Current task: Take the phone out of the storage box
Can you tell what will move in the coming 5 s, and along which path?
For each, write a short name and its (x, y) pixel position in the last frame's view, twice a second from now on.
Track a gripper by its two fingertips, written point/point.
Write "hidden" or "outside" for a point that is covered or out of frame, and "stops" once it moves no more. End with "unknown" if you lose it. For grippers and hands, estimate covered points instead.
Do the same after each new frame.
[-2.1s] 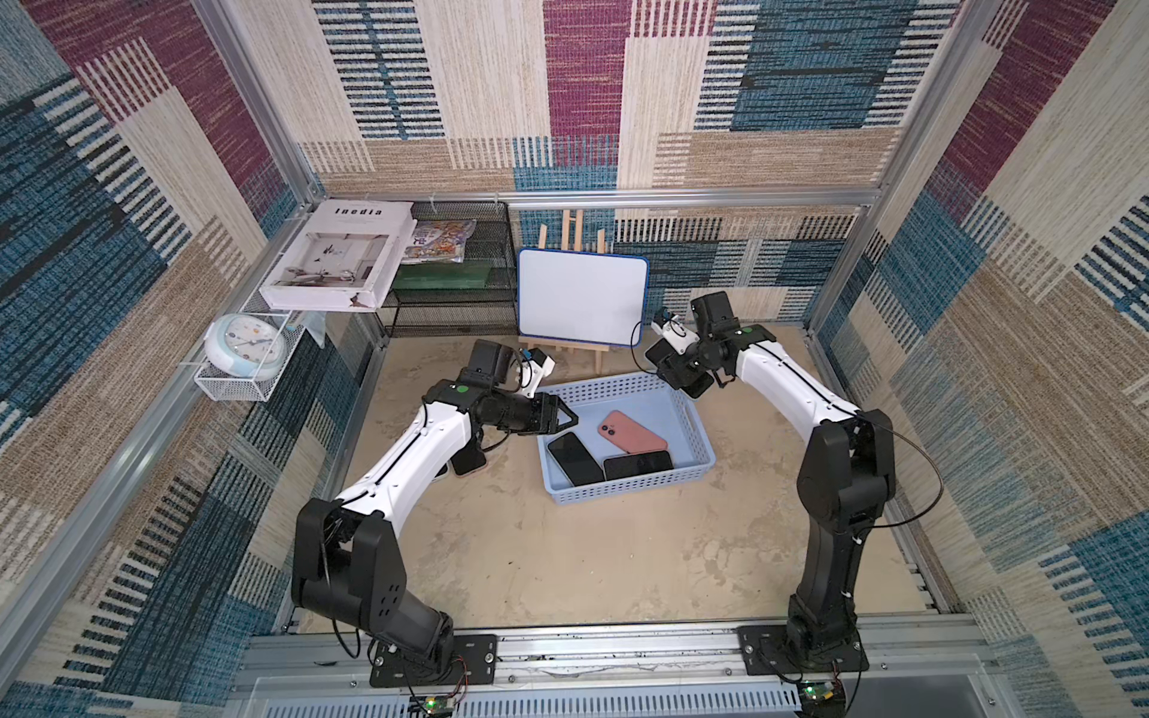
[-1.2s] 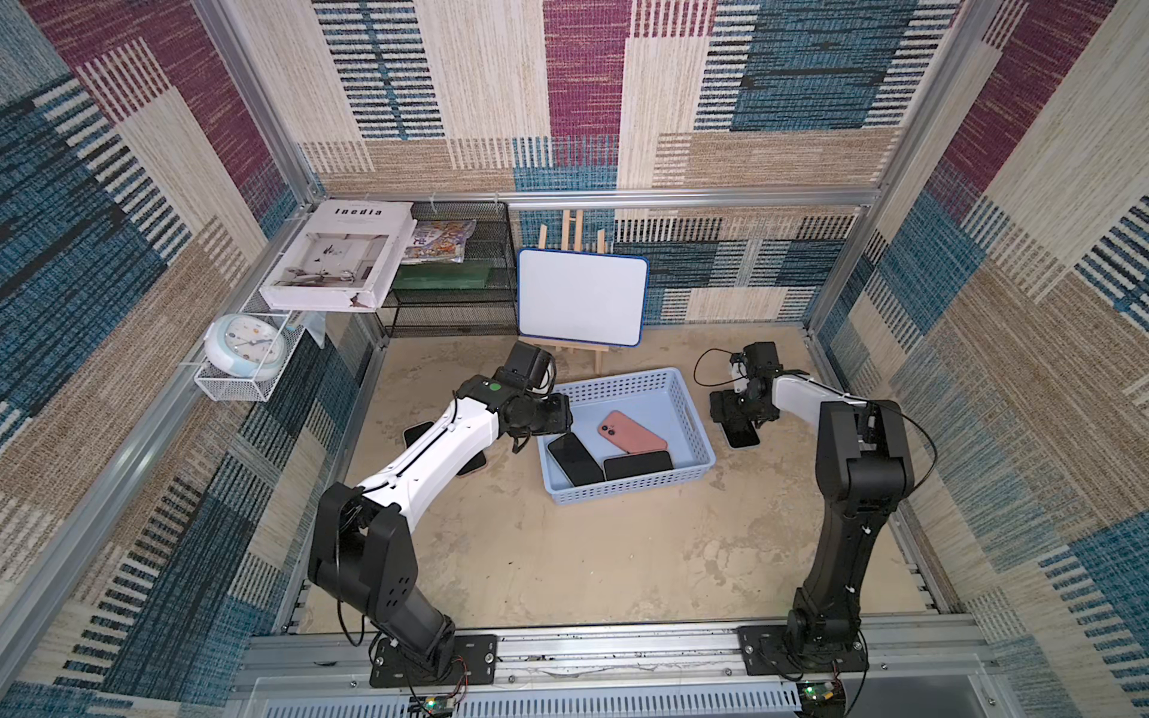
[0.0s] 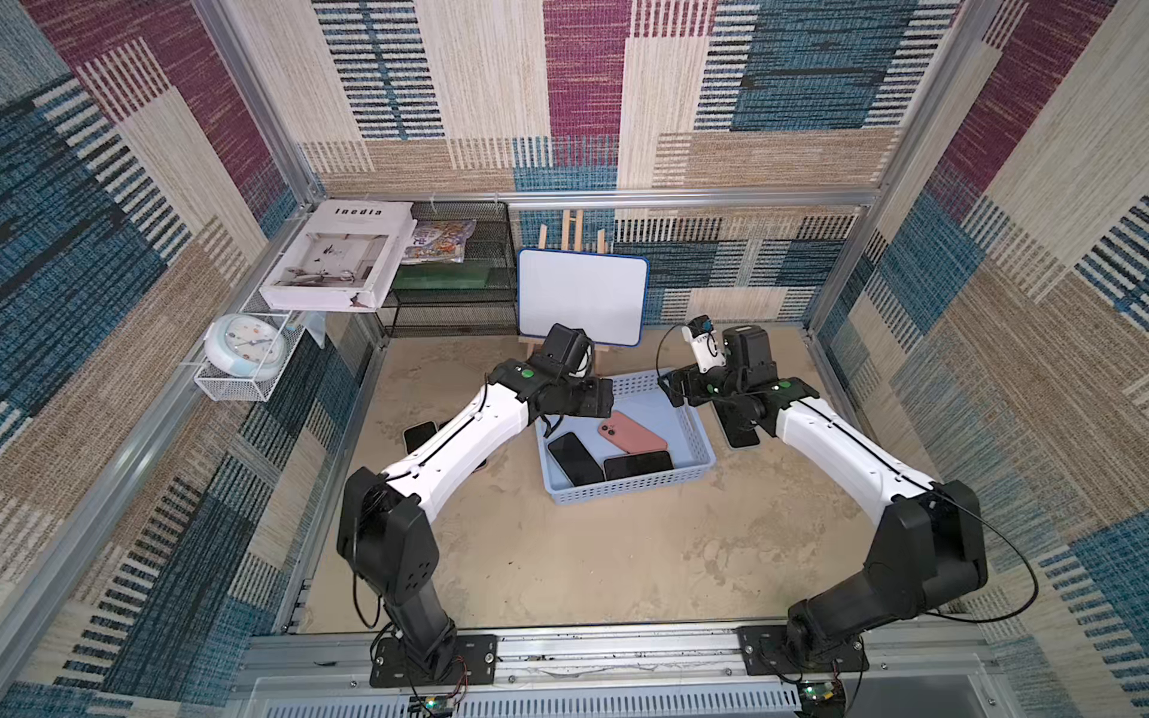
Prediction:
pink phone: (632, 434) (632, 434) (632, 434) (632, 434) (632, 434) (632, 434) (626, 441) (621, 451) (622, 457) (624, 456) (620, 438)
black phone: (637, 465) (637, 465) (637, 465) (637, 465) (637, 465) (637, 465) (630, 472) (622, 482) stops
robot's left gripper: (572, 400)/(613, 402) (596, 417)/(630, 408) (599, 426)/(629, 410) (598, 438)/(626, 420) (598, 440)/(630, 415) (601, 442)/(627, 416) (599, 445)/(623, 421) (578, 450)/(608, 427) (589, 455)/(622, 433) (596, 457)/(621, 438) (596, 417)/(623, 397)
robot's right gripper: (659, 380)/(698, 366) (694, 388)/(738, 386) (692, 388)/(729, 387) (679, 406)/(706, 403) (678, 419)/(703, 417) (674, 422)/(696, 419) (682, 428)/(691, 427) (680, 451)/(687, 452) stops

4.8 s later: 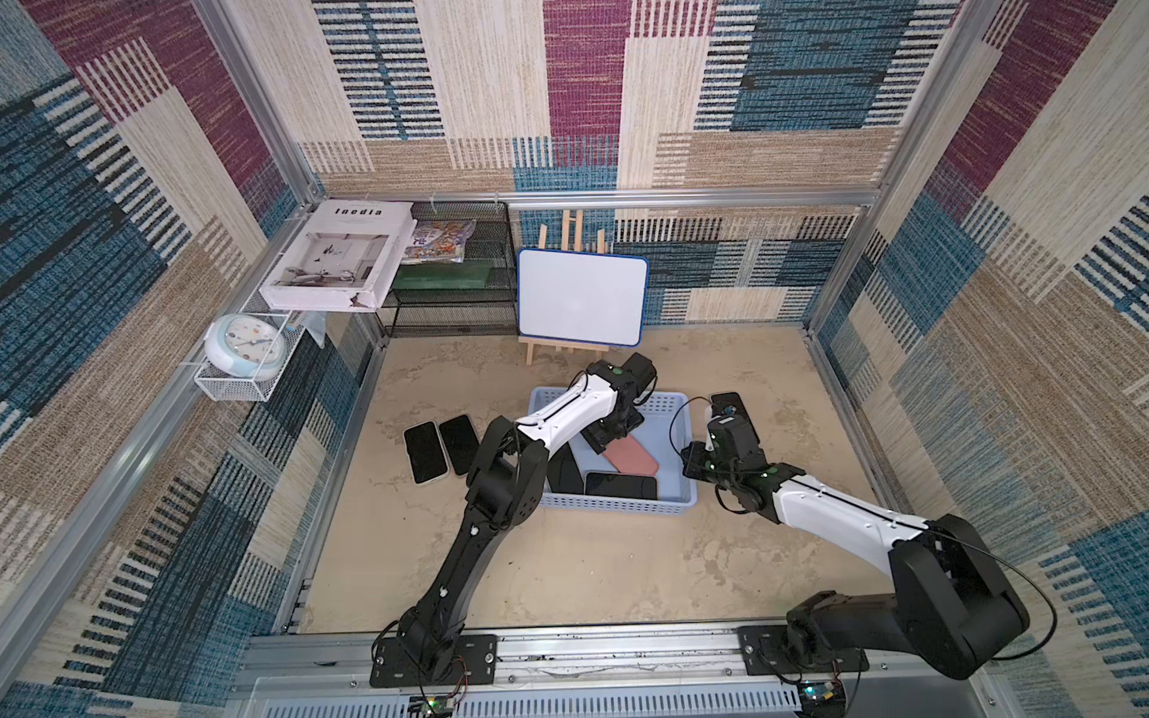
pink phone: (627, 454) (610, 415) (523, 410) (475, 444) (469, 461) stops
robot's left gripper: (598, 446)/(624, 427) (579, 399)/(609, 379) (491, 393)/(524, 372) (439, 431)/(474, 416) (445, 442)/(480, 431) (446, 443)/(486, 430) (489, 380)/(537, 373) (523, 421)/(571, 421) (507, 430)/(552, 434) (507, 437)/(535, 436) (528, 436)/(532, 436)
robot's right gripper: (683, 452)/(690, 454) (679, 447)/(687, 448) (678, 442)/(685, 443) (676, 439)/(684, 440) (678, 439)/(686, 440) (677, 438)/(685, 439) (663, 431)/(702, 434) (654, 408)/(695, 393) (622, 438)/(638, 406) (623, 441)/(629, 409) (630, 437)/(641, 410)

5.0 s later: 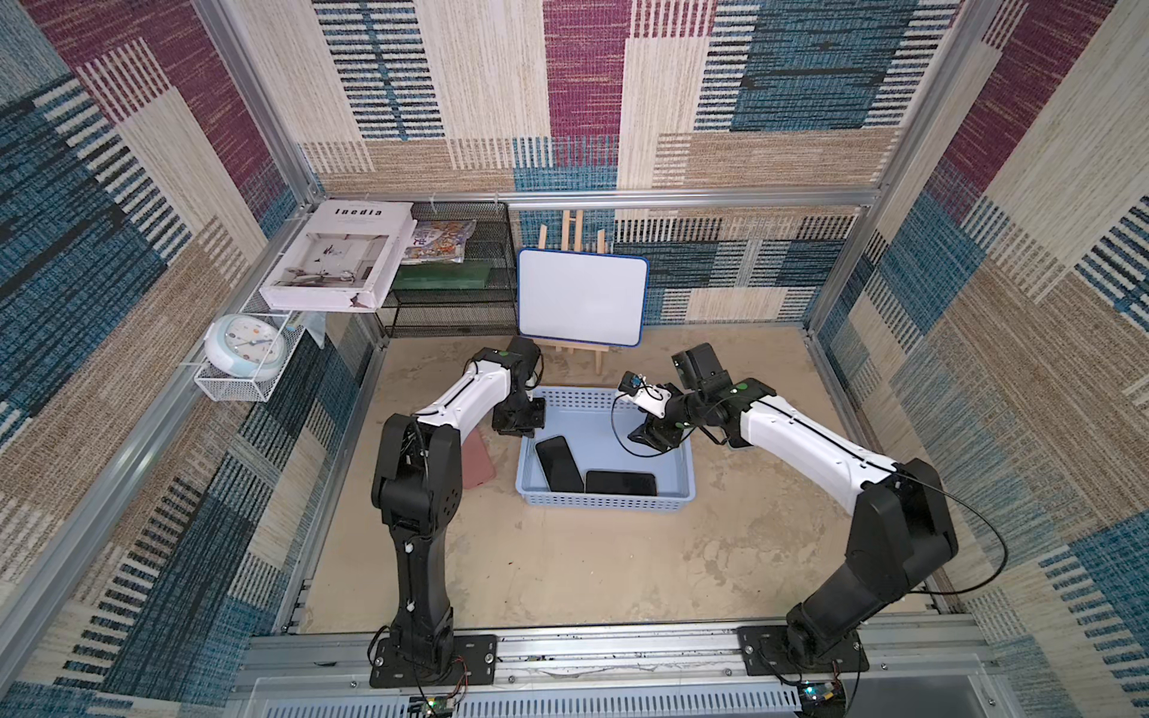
light blue storage basket: (605, 447) (601, 460) (598, 472) (598, 472) (598, 472) (599, 474) (601, 476) stops
black phone: (621, 483) (597, 496) (573, 510) (573, 510) (573, 510) (572, 511) (571, 513) stops
robot's left gripper: (528, 436)/(532, 436) (545, 392)/(549, 395) (551, 397)/(561, 411) (540, 365)/(564, 381) (494, 422)/(529, 423) (503, 449)/(531, 442) (510, 450)/(531, 443) stops
robot's right gripper: (630, 437)/(640, 409) (631, 431)/(652, 413) (617, 450)/(640, 434) (585, 488)/(616, 465) (565, 511)/(598, 483) (555, 522)/(590, 496) (557, 513)/(594, 489) (565, 507)/(600, 484) (548, 522)/(582, 496) (558, 506)/(595, 482) (555, 509)/(591, 485)

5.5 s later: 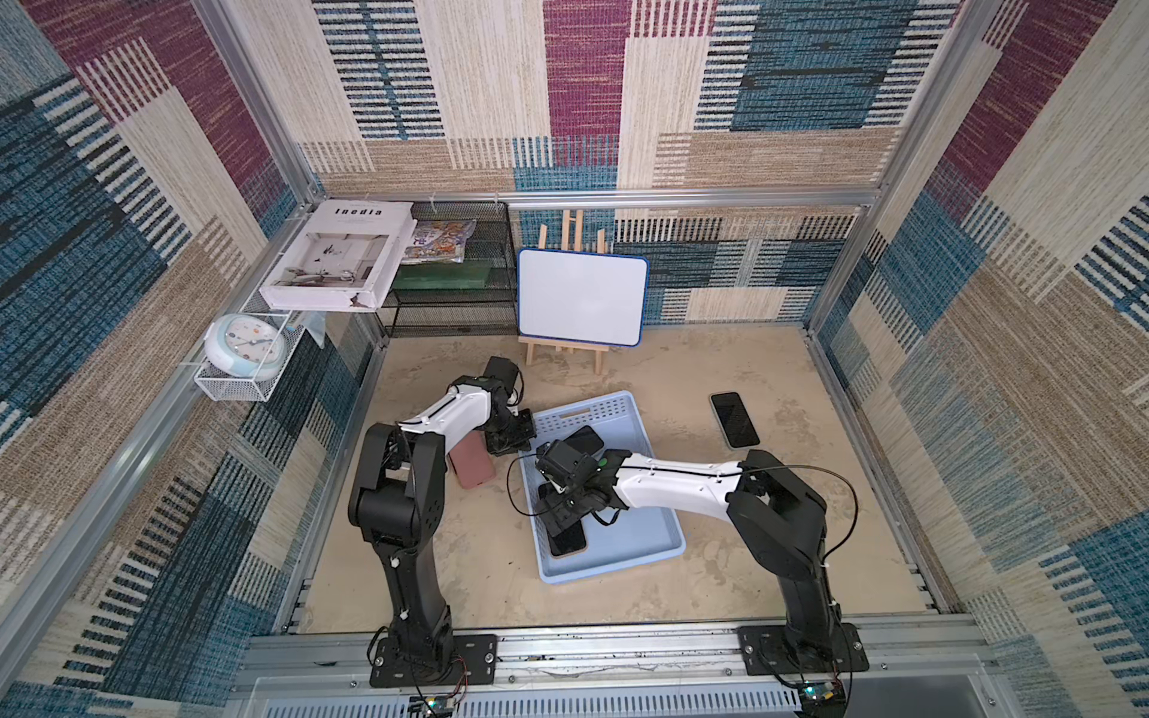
black phone: (562, 519) (560, 517) (555, 522) (555, 517) (594, 472) (633, 427) (692, 412) (697, 418) stops
robot's left gripper: (529, 449)/(531, 449) (524, 449)/(527, 448) (522, 452)/(524, 451) (525, 449)/(527, 448) (523, 446)/(526, 445) (513, 437)/(540, 425) (509, 419)/(538, 408) (518, 407)/(554, 401) (532, 401)/(569, 402) (554, 405)/(590, 427) (554, 422)/(579, 449)
robot's right gripper: (545, 519)/(581, 494) (551, 525)/(582, 510) (549, 522)/(573, 514) (548, 518)/(564, 514) (553, 510)/(557, 509) (591, 446)/(596, 446) (710, 408)/(715, 410) (691, 416)/(697, 418) (698, 404)/(724, 411) (656, 414)/(690, 406) (629, 446)/(658, 433)

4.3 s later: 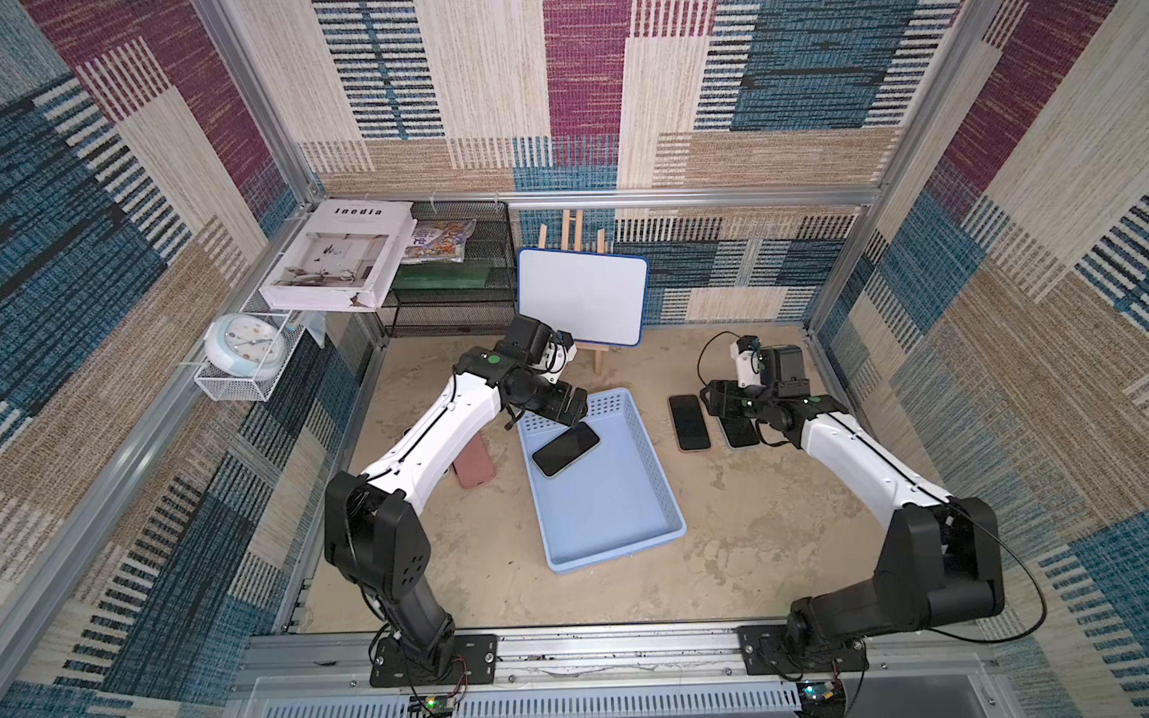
black phone: (566, 449) (566, 449) (566, 446) (566, 444) (567, 447) (569, 450) (569, 451) (540, 422) (516, 403) (500, 395) (486, 390)
robot's left gripper: (545, 399)/(586, 414) (554, 413)/(583, 438) (550, 423)/(571, 451) (551, 428)/(571, 458) (555, 438)/(575, 466) (558, 443)/(576, 466) (556, 445)/(573, 465) (548, 410)/(572, 431) (444, 417)/(480, 419) (461, 390)/(492, 386) (471, 394)/(506, 388)
robot's right gripper: (701, 394)/(734, 395) (630, 438)/(662, 424) (626, 450)/(652, 437) (626, 446)/(653, 433) (629, 443)/(656, 429) (633, 438)/(661, 424) (636, 438)/(667, 422) stops

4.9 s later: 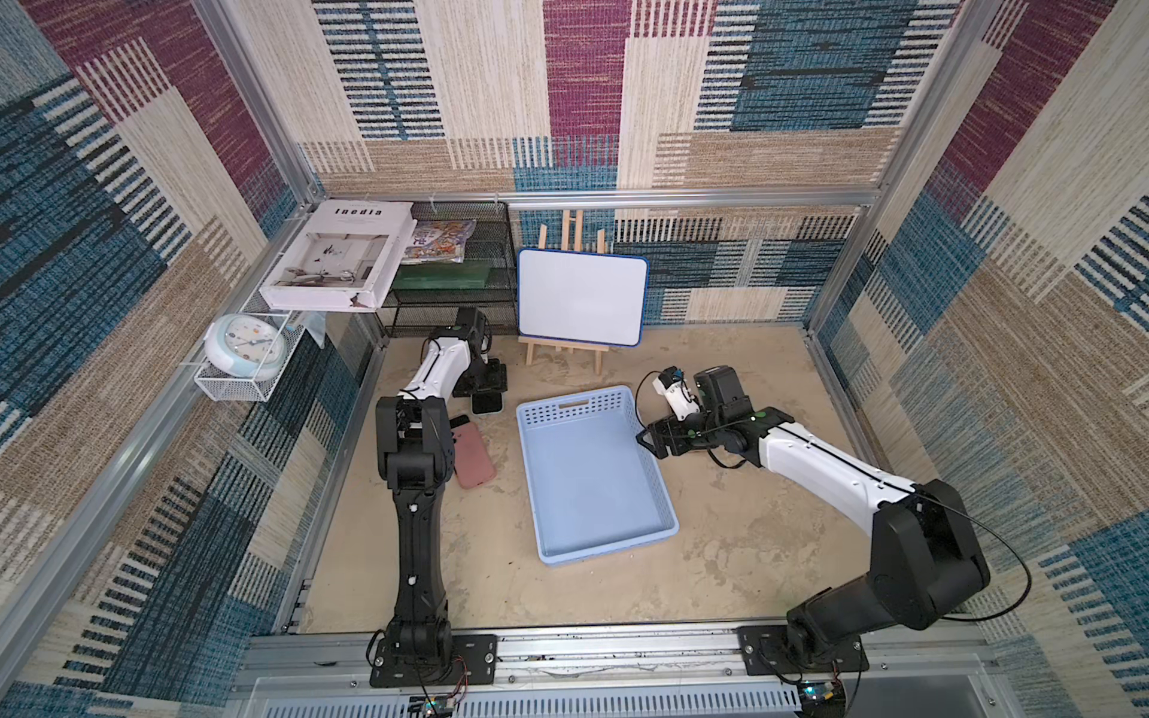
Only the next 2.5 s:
robot's left gripper: (473, 394)/(504, 389) (477, 347)/(519, 344) (434, 409)/(484, 404) (412, 463)/(462, 455) (418, 456)/(466, 452) (436, 440)/(481, 441)
robot's right gripper: (638, 438)/(669, 424) (641, 419)/(676, 406) (643, 432)/(671, 427) (707, 400)/(742, 395) (734, 422)/(774, 416) (737, 429)/(777, 423)

